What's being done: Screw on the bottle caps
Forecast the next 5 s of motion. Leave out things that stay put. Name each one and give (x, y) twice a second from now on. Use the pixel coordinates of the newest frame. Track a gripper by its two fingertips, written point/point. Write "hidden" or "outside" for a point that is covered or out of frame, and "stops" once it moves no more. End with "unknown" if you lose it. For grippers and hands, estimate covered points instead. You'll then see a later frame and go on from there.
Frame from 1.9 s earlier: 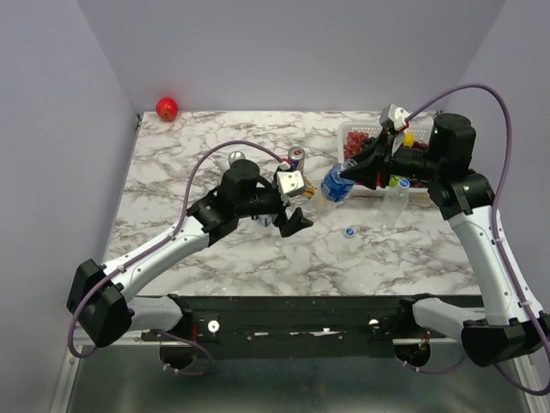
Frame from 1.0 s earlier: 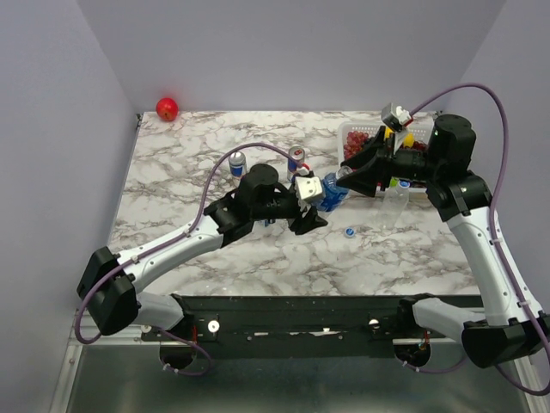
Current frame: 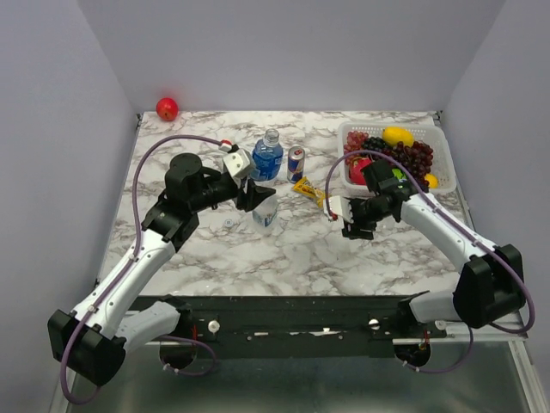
blue-label plastic bottle: (266, 163) (260, 163) (256, 163) (264, 175) (287, 207) (302, 228) (302, 228) (301, 224) (296, 216) (291, 207) (290, 204)
robot's left gripper: (266, 172)/(276, 189) (259, 172)/(269, 188) (257, 173)/(267, 189) (259, 176)/(269, 192) (295, 220)/(296, 240) (295, 231)/(294, 251) (295, 230)/(295, 249) (294, 228)/(294, 248) (294, 224)/(295, 243) (279, 208)/(285, 226) (278, 207)/(284, 225)
robot's right gripper: (350, 237)/(348, 218) (353, 238)/(348, 220) (350, 240)/(347, 227) (350, 236)/(348, 228) (353, 204)/(352, 192) (341, 231)/(338, 219) (332, 219)/(330, 208) (331, 227)/(328, 216) (326, 219)/(325, 207) (309, 198)/(313, 191) (307, 191)/(313, 186)

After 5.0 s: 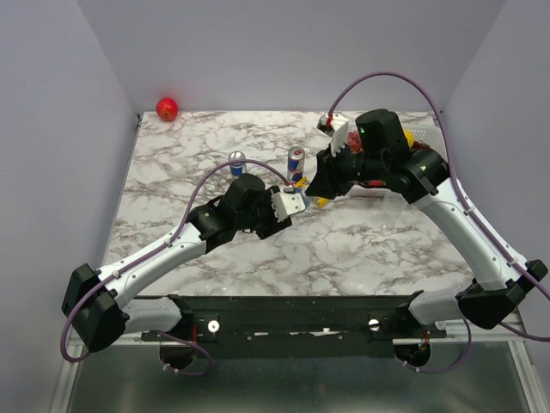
blue-label plastic bottle: (290, 204) (293, 205) (296, 213) (296, 214) (298, 209) (293, 198) (292, 206) (293, 210) (293, 210) (293, 205) (289, 211)
blue and white bottle cap: hidden hidden (314, 197) (315, 197) (315, 189) (308, 175) (311, 189) (315, 197) (319, 198) (320, 192) (318, 202)
robot's left gripper: (278, 207)/(284, 225) (287, 207)/(294, 225) (293, 219)/(296, 238) (296, 220)/(298, 239) (295, 218)/(298, 236) (292, 209)/(296, 227) (287, 217)/(288, 236) (288, 218)/(289, 237) (290, 212)/(292, 232) (285, 206)/(288, 225) (280, 208)/(282, 227)
robot's right gripper: (307, 191)/(313, 186) (300, 183)/(317, 161) (327, 219)/(328, 177) (313, 224)/(305, 184) (317, 224)/(308, 186) (324, 224)/(320, 186) (329, 219)/(330, 178) (315, 228)/(307, 187) (321, 233)/(313, 193) (322, 226)/(320, 187) (328, 224)/(331, 188)

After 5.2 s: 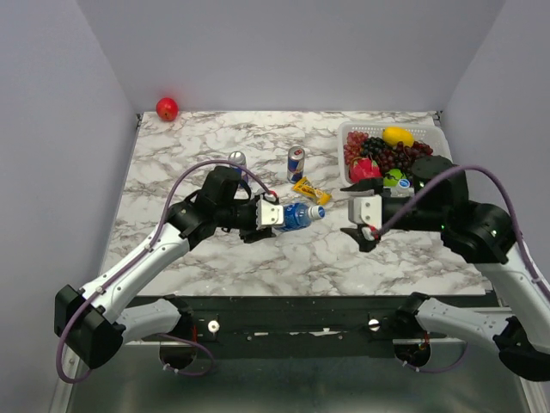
blue-label plastic bottle: (287, 217) (288, 219) (288, 220) (284, 205) (278, 180) (284, 178) (298, 190) (302, 190) (306, 179) (305, 174) (296, 187)
blue and white bottle cap: (319, 213) (320, 218) (320, 219) (315, 202) (308, 174) (313, 173) (322, 178) (324, 174) (323, 156) (320, 147) (313, 165)
robot's left gripper: (277, 216)/(277, 235) (277, 217)/(276, 236) (277, 217)/(277, 236) (276, 208)/(277, 227) (260, 173)/(267, 190) (264, 172)/(271, 189) (297, 191)/(300, 211) (300, 193)/(303, 213) (302, 188)/(308, 206) (299, 173)/(311, 188) (295, 192)/(300, 211)
robot's right gripper: (340, 227)/(339, 191) (328, 233)/(318, 205) (326, 232)/(318, 212) (314, 215)/(312, 204) (309, 177)/(312, 174) (334, 170)/(336, 147) (330, 189)/(329, 159) (322, 182)/(319, 162) (316, 166)/(316, 155) (318, 140)/(330, 126) (319, 174)/(321, 144)

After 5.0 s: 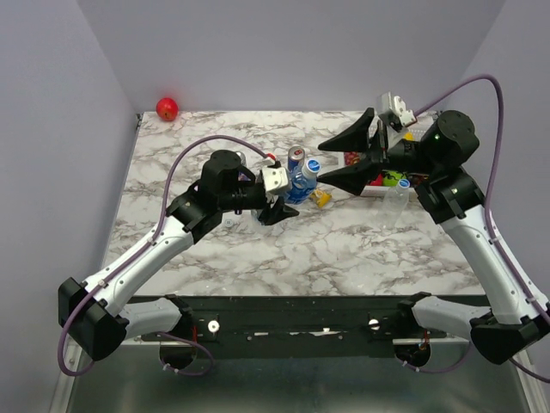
blue-label plastic bottle: (296, 188) (298, 192) (300, 191) (306, 187) (313, 182) (334, 194) (341, 202) (340, 205) stops
blue and white bottle cap: (313, 166) (315, 170) (317, 169) (321, 164) (325, 158) (336, 173) (343, 181) (344, 184) stops
robot's left gripper: (296, 193)/(300, 212) (299, 198)/(302, 218) (301, 196)/(304, 216) (307, 192)/(313, 211) (295, 179)/(311, 209) (248, 161)/(269, 187) (229, 157)/(252, 179) (229, 158)/(252, 179) (232, 165)/(254, 187) (233, 168)/(254, 190) (211, 161)/(237, 178)
robot's right gripper: (318, 174)/(319, 145) (315, 174)/(313, 155) (314, 177)/(311, 161) (314, 166)/(314, 158) (318, 157)/(321, 149) (333, 175)/(337, 169) (341, 186)/(344, 180) (340, 186)/(344, 180) (340, 188)/(346, 178) (340, 190)/(348, 178) (315, 180)/(322, 161)

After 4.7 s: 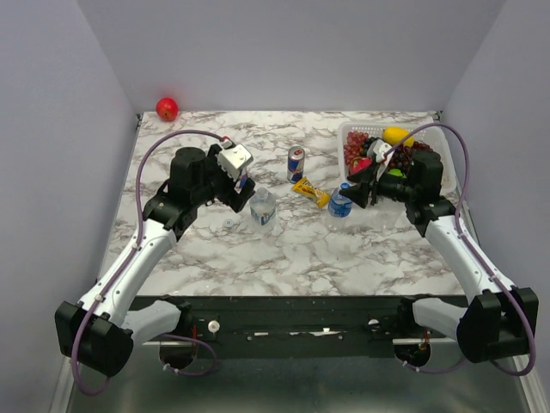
clear water bottle with pale label: (264, 212) (264, 212) (264, 212) (267, 210) (265, 182) (262, 188) (222, 169) (181, 150) (169, 147) (170, 153) (172, 156)
robot's left gripper: (233, 168)/(254, 190) (194, 163)/(223, 175) (174, 171)/(204, 179) (181, 172)/(210, 181) (233, 188)/(251, 212) (252, 187)/(267, 213) (250, 192)/(260, 208) (184, 163)/(203, 171) (172, 159)/(192, 164) (174, 164)/(194, 169) (177, 167)/(196, 171)
robot's right gripper: (341, 190)/(348, 177) (290, 185)/(295, 163) (255, 195)/(259, 176) (255, 192)/(256, 187) (261, 161)/(263, 154) (259, 163)/(261, 157) (256, 164)/(260, 152) (253, 164)/(258, 148) (221, 210)/(224, 196) (228, 228)/(230, 213) (229, 232)/(231, 217)

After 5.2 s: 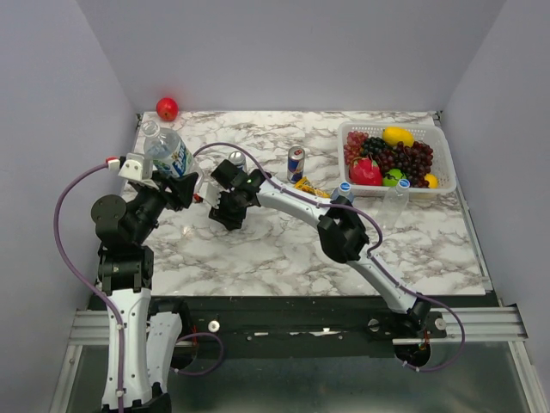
clear water bottle with pale label: (172, 156) (174, 156) (181, 143) (260, 212) (275, 239) (276, 239) (277, 240) (272, 232) (266, 220) (266, 215) (225, 194)
small translucent white cap: hidden hidden hidden (320, 182) (307, 213) (301, 226) (297, 236) (292, 226) hidden (297, 211) (297, 211)
robot's left gripper: (177, 167)/(197, 171) (180, 167)/(198, 172) (189, 156)/(206, 163) (258, 213)/(263, 231) (274, 241)/(274, 261) (274, 238)/(274, 259) (272, 237)/(271, 258) (264, 225)/(268, 245) (258, 218)/(266, 236) (254, 219)/(262, 237) (219, 209)/(234, 216)
robot's right gripper: (228, 230)/(230, 219) (224, 226)/(226, 218) (245, 225)/(246, 218) (315, 187)/(316, 175) (305, 231)/(300, 219) (301, 240)/(296, 229) (298, 239)/(293, 229) (289, 224)/(288, 213) (272, 205)/(285, 186) (303, 198)/(314, 166) (296, 209)/(297, 195)

